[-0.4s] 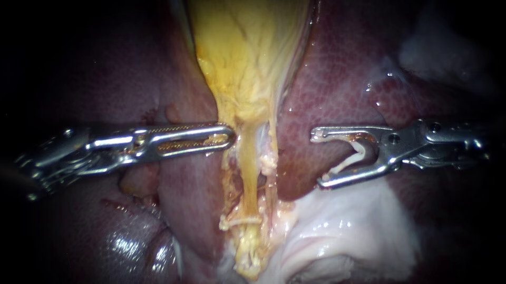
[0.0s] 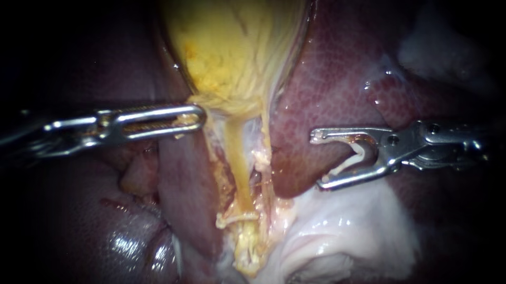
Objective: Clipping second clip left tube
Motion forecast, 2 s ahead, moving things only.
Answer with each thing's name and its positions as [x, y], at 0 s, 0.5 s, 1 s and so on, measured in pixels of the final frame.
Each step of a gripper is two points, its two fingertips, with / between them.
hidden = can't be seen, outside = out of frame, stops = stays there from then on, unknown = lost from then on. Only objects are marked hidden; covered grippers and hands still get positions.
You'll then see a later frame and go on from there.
white surgical clip: [345, 155] [300, 189] [269, 197] [243, 206] [233, 212]
yellow gallbladder with duct: [238, 68] [227, 67] stops
left gripper: [204, 117]/[202, 120] [172, 103]/[170, 106] [174, 106]/[171, 109] stops
right gripper: [311, 136]/[318, 186] [265, 169]/[272, 217] [239, 178]/[241, 224] [214, 190]/[218, 234] [198, 200]/[213, 242]

